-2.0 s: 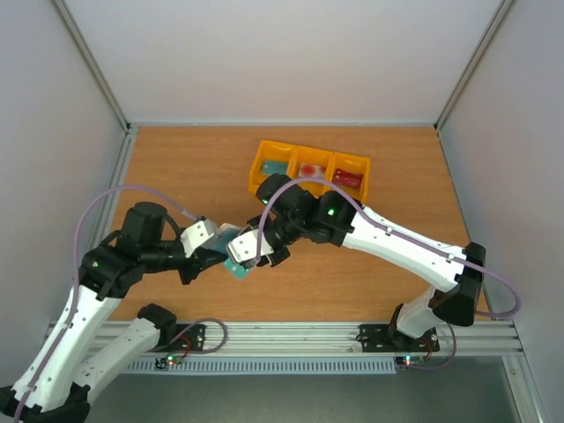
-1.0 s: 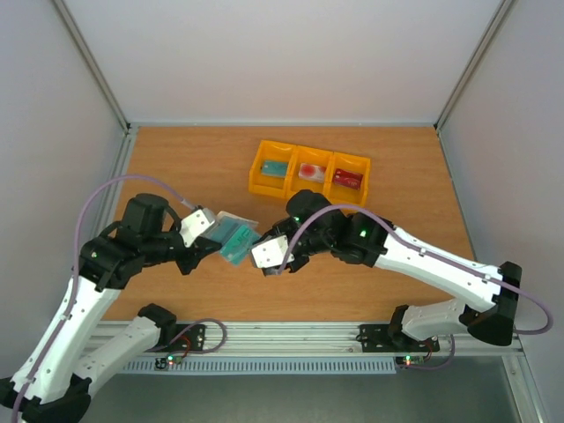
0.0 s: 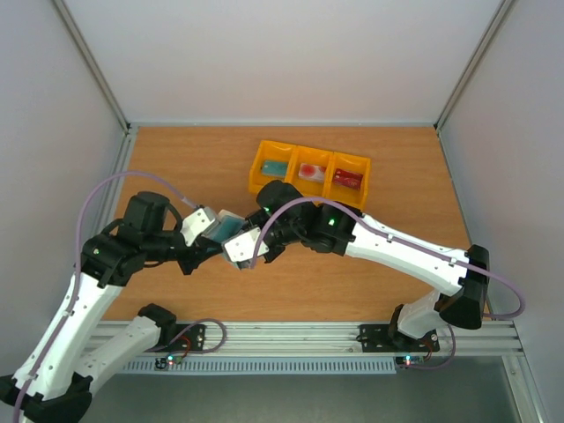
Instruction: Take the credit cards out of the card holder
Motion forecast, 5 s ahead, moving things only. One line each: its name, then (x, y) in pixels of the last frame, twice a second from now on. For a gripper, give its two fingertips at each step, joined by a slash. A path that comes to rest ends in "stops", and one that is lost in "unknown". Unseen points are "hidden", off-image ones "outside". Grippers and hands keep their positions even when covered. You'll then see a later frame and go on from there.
card holder with clear sleeves: (227, 232) (227, 230) (228, 227) (228, 225) (229, 223) (229, 222) (231, 221) (230, 220) (231, 218) (232, 219) (236, 226)
teal credit card with black stripe: (238, 244) (239, 237) (240, 232) (241, 228) (242, 224) (243, 223) (246, 225) (245, 226) (249, 229) (256, 231) (265, 232)
robot's left gripper: (222, 246)/(224, 249) (225, 249)/(226, 252) (226, 243)/(228, 245) (230, 239)/(231, 241) (229, 237)/(231, 239) (230, 237)/(231, 239) (230, 237)/(232, 239) (225, 234)/(226, 236) (216, 224)/(218, 226) (216, 222)/(218, 224) (234, 237)/(235, 238)
robot's right gripper: (237, 243)/(232, 237) (251, 241)/(242, 232) (239, 240)/(235, 226) (238, 241)/(239, 218) (241, 237)/(246, 214) (241, 227)/(248, 211) (248, 223)/(256, 213) (248, 221)/(249, 221) (258, 226)/(258, 225) (263, 227)/(263, 226) (260, 218)/(261, 217)

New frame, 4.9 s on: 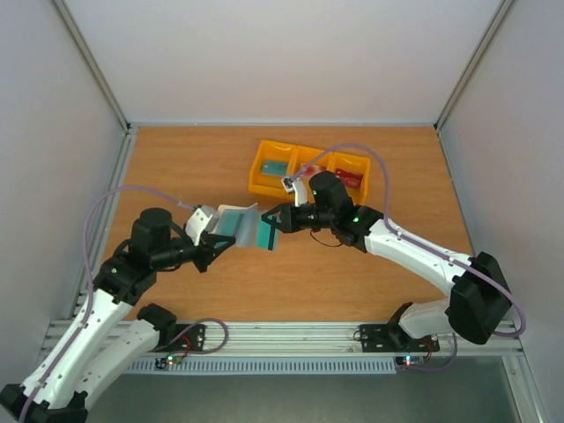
card holder with clear sleeves: (236, 226) (237, 230) (239, 235) (239, 239) (234, 238) (218, 233) (208, 234) stops
teal credit card with black stripe: (264, 232) (267, 236) (269, 241) (276, 245) (296, 246) (283, 209) hidden hidden hidden hidden hidden
robot's left gripper: (232, 237)/(233, 239) (233, 243)/(234, 242) (232, 247)/(234, 246) (238, 245)/(240, 244) (227, 246)/(228, 245) (210, 241)/(212, 239) (205, 243)/(207, 242) stops
robot's right gripper: (262, 219)/(263, 218) (271, 230)/(271, 230) (271, 232)/(272, 232) (271, 232)/(272, 231) (292, 239)/(294, 238) (272, 195)/(272, 195) (249, 155)/(249, 155) (253, 147)/(253, 147) (262, 146)/(262, 146) (266, 150)/(266, 149) (266, 163)/(268, 150)

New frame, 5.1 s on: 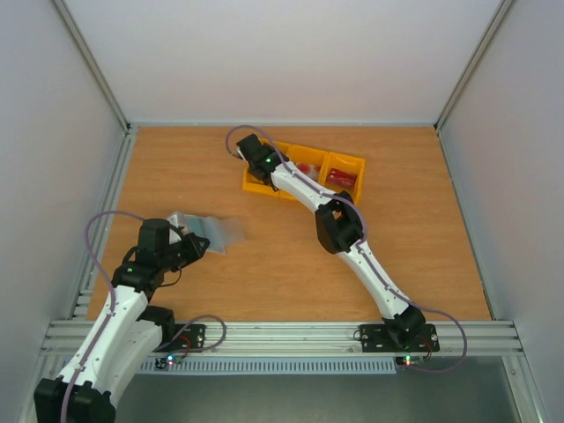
card holder with clear sleeves: (206, 232) (207, 232) (217, 235) (231, 240) (242, 245) (250, 250) (262, 252) (261, 251) (258, 250) (248, 248) (245, 243)
robot's left gripper: (205, 242)/(207, 241) (206, 242)/(208, 241) (223, 225)/(224, 225) (229, 244)/(230, 247) (229, 248)/(229, 250) (230, 246)/(230, 257) (230, 250)/(229, 255) (231, 246)/(231, 253) (233, 246)/(233, 257) (237, 244)/(238, 252) (236, 246)/(237, 247)
robot's right gripper: (264, 168)/(268, 151) (256, 165)/(263, 143) (248, 168)/(257, 141) (249, 237)/(240, 201) (250, 240)/(247, 234) (256, 246)/(256, 244) (269, 246)/(269, 244) (269, 246)/(268, 244) (266, 243)/(266, 242) (255, 244)/(254, 243) (257, 244)/(253, 233)

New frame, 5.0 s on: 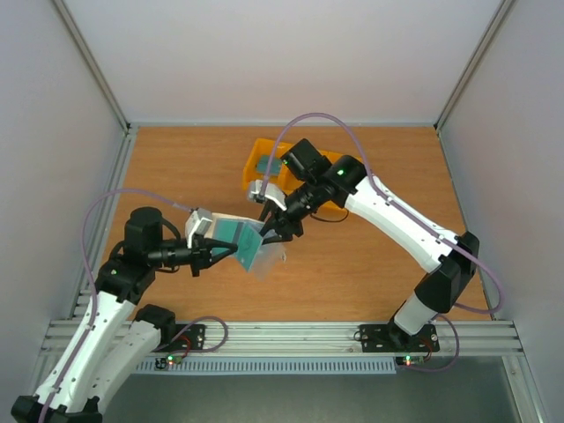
card holder with clear sleeves: (245, 242) (236, 233) (230, 229) (228, 227) (234, 228) (238, 230) (239, 224) (240, 218) (232, 229) (227, 235) (230, 242)
robot's left gripper: (235, 245)/(236, 246) (226, 238)/(227, 239) (224, 237)/(225, 237) (226, 235)/(227, 236) (230, 236)/(231, 237) (229, 236)/(232, 238) (229, 238)/(230, 239) (225, 218)/(226, 219) (228, 235)/(229, 237) (230, 240)/(231, 242) (230, 243)/(231, 245)
robot's right gripper: (259, 243)/(255, 229) (275, 222)/(279, 204) (243, 234)/(253, 217) (238, 238)/(243, 228) (247, 231)/(247, 231) (251, 235)/(251, 234) (262, 237)/(264, 226) (267, 243)/(264, 220) (243, 243)/(238, 235) (250, 241)/(242, 233) (253, 248)/(245, 234)

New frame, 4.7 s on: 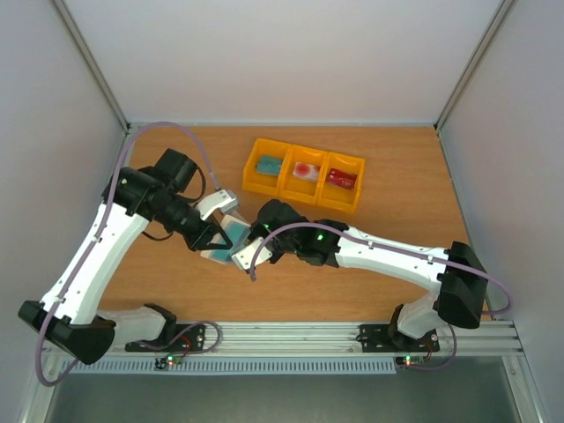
card holder with clear sleeves: (227, 239) (233, 244) (239, 243) (238, 240) (239, 243) (242, 243) (248, 239) stops
robot's left gripper: (230, 245)/(231, 246) (231, 244)/(232, 244) (234, 244)/(236, 244) (236, 241)/(238, 241) (237, 240)/(238, 240) (242, 245)/(243, 244) (250, 240)/(251, 240) (249, 240)/(250, 240) stops
robot's right gripper: (250, 241)/(240, 233) (254, 257)/(253, 240) (248, 245)/(256, 239) (245, 241)/(253, 236) (244, 241)/(254, 232) (245, 248)/(257, 237) (257, 240)/(268, 231) (261, 238)/(268, 232) (253, 241)/(264, 231) (259, 244)/(268, 234) (260, 250)/(273, 235)

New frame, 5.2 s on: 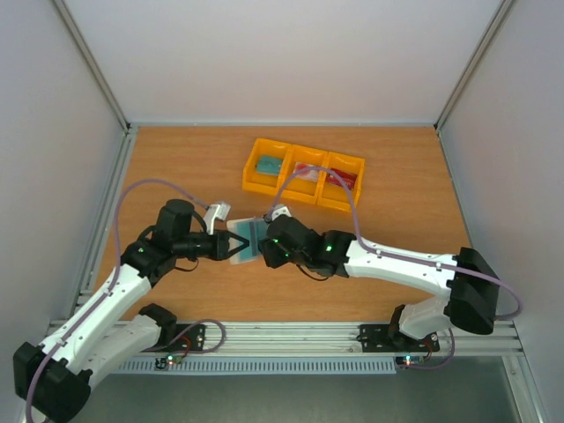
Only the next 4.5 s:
card holder with clear sleeves: (249, 240) (250, 237) (251, 237) (253, 242) (250, 243) (246, 234) (241, 225) (238, 220) (237, 225) (237, 228)
robot's left gripper: (247, 242)/(248, 243) (247, 241)/(248, 241) (249, 240)/(250, 241) (249, 246)/(250, 246) (248, 247)/(249, 247) (247, 245)/(248, 245) (238, 236)/(239, 237) (227, 227)/(229, 228) (233, 230)/(234, 231) (234, 233)/(235, 233)
robot's right gripper: (259, 251)/(274, 237) (256, 249)/(271, 236) (259, 230)/(274, 220) (256, 238)/(271, 224) (262, 242)/(276, 231) (265, 242)/(278, 232) (260, 244)/(270, 234) (232, 237)/(238, 227) (244, 229)/(251, 222) (241, 232)/(257, 218)

